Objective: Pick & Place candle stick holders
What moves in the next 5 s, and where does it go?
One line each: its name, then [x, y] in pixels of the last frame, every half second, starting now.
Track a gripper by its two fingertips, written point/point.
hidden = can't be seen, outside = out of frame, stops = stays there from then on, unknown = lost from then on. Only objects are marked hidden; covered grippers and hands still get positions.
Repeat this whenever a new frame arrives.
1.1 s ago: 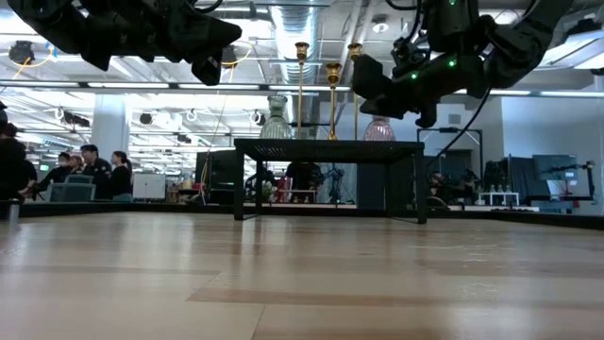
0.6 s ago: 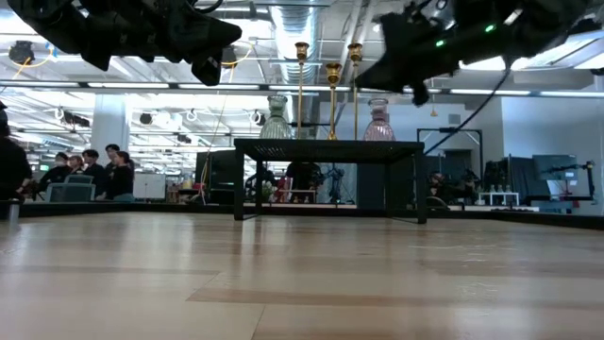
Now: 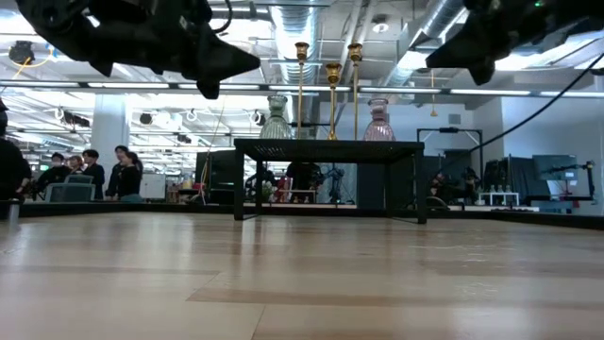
robot's left gripper: [256, 63]/[256, 63] [265, 76]/[265, 76] [279, 95]/[279, 95] [277, 106]/[277, 106] [275, 105]/[275, 105] [285, 87]/[285, 87] [263, 47]/[263, 47] [227, 13]/[227, 13] [201, 24]/[201, 24] [178, 22]/[178, 22] [167, 30]/[167, 30]
robot's right gripper: [425, 63]/[425, 63] [431, 58]/[431, 58] [430, 57]/[430, 57] [430, 57]/[430, 57] [430, 58]/[430, 58] [431, 55]/[431, 55] [458, 5]/[458, 5] outside outside [510, 3]/[510, 3] [510, 5]/[510, 5]

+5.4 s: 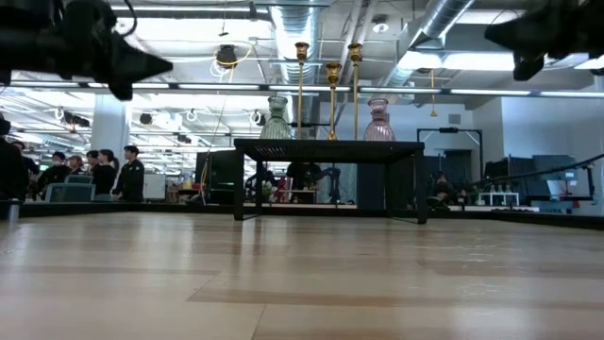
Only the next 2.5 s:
robot's left gripper: [173, 69]/[173, 69] [173, 95]/[173, 95] [172, 97]/[172, 97] [171, 125]/[171, 125] stops
robot's right gripper: [486, 33]/[486, 33] [474, 66]/[474, 66] [480, 81]/[480, 81] stops

